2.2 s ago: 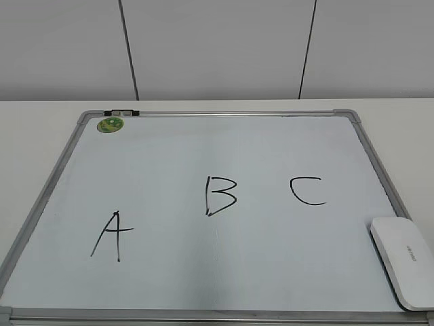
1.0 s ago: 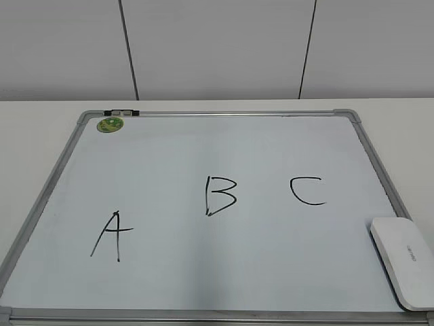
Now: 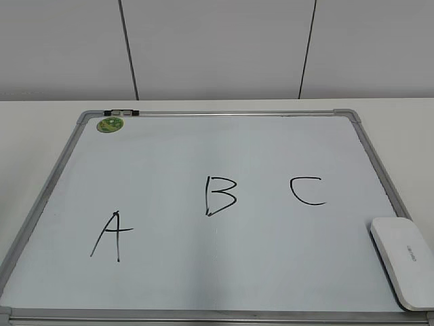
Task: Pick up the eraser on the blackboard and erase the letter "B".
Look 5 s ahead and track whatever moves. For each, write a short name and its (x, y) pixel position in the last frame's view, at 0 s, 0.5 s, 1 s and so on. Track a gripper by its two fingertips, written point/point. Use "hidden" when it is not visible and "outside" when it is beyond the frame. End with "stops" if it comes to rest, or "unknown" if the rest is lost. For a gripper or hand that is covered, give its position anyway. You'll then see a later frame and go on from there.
left gripper: outside outside outside (24, 190)/(0, 188) (30, 191)/(8, 190) (38, 193)/(18, 193) (44, 195)/(27, 195) (46, 196)/(35, 197) (47, 197)/(39, 198) stops

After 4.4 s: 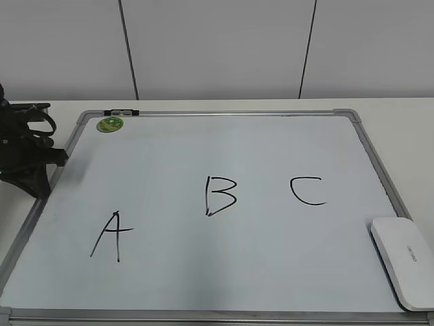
right gripper: outside outside outside outside outside outside outside (407, 239)/(433, 235) (402, 245)/(433, 241) (397, 252)/(433, 247) (392, 258)/(433, 253)

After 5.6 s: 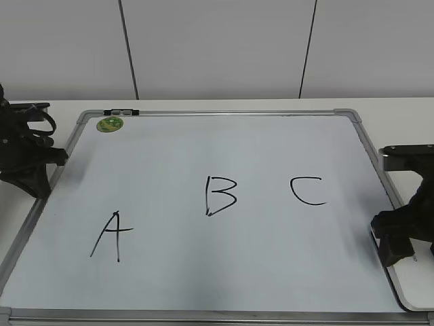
white board eraser: (408, 263) (408, 263) (408, 263) (408, 263) (408, 263) (408, 263) (408, 263) (408, 263) (410, 248) (403, 210) (375, 188)
right gripper: (385, 266)/(433, 259) (383, 267)/(433, 260) (386, 267)/(433, 259) (387, 267)/(433, 259) (387, 267)/(433, 259) (387, 268)/(433, 259) (387, 268)/(433, 259) (388, 268)/(433, 259) (391, 253)/(433, 242) (383, 216)/(426, 202) (350, 194)/(400, 177)

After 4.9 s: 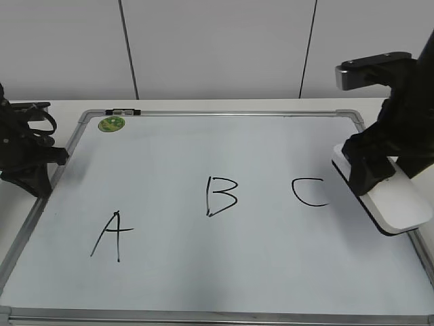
white board eraser: (382, 189) (334, 186) (286, 182) (253, 180) (243, 182) (221, 193) (191, 209) (204, 199) (234, 180) (222, 187) (196, 202)
right gripper: (357, 195)/(408, 177) (312, 191)/(358, 173) (266, 186)/(307, 169) (236, 184)/(273, 168) (226, 186)/(261, 169) (204, 199)/(239, 177) (172, 217)/(206, 191) (187, 206)/(221, 182) (218, 186)/(251, 166) (205, 194)/(238, 172) (179, 211)/(212, 184)

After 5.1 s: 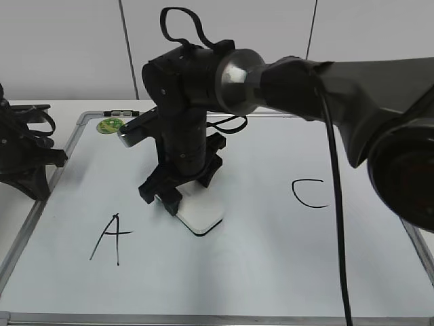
white board eraser: (190, 205) (212, 136) (266, 113) (327, 109) (387, 148) (396, 174) (387, 184) (381, 190) stops
left gripper: (46, 200)/(39, 200) (46, 200)/(39, 200) (46, 200)/(39, 200) (46, 200)/(39, 200) (46, 200)/(39, 200) (46, 200)/(39, 200) (46, 200)/(39, 200) (46, 200)/(39, 200) (46, 200)/(39, 200) (46, 199)/(38, 200) (49, 183)/(25, 184)
right gripper: (173, 215)/(205, 187) (193, 142)/(228, 120) (247, 118)/(285, 99) (306, 114)/(349, 98) (365, 151)/(412, 142) (375, 176)/(423, 172) (366, 185)/(411, 181) (361, 189)/(404, 186) (359, 187)/(403, 185) (363, 163)/(408, 161) (375, 130)/(421, 127)

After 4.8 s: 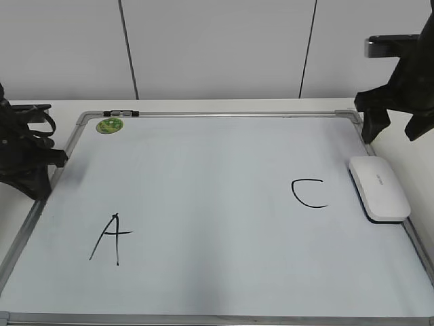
left gripper: (47, 199)/(37, 200) (50, 165)/(13, 166) (3, 120)/(0, 120) outside outside outside outside outside outside outside outside
right gripper: (367, 143)/(411, 141) (384, 115)/(431, 111) (426, 54)/(433, 50) outside outside outside outside outside outside outside outside

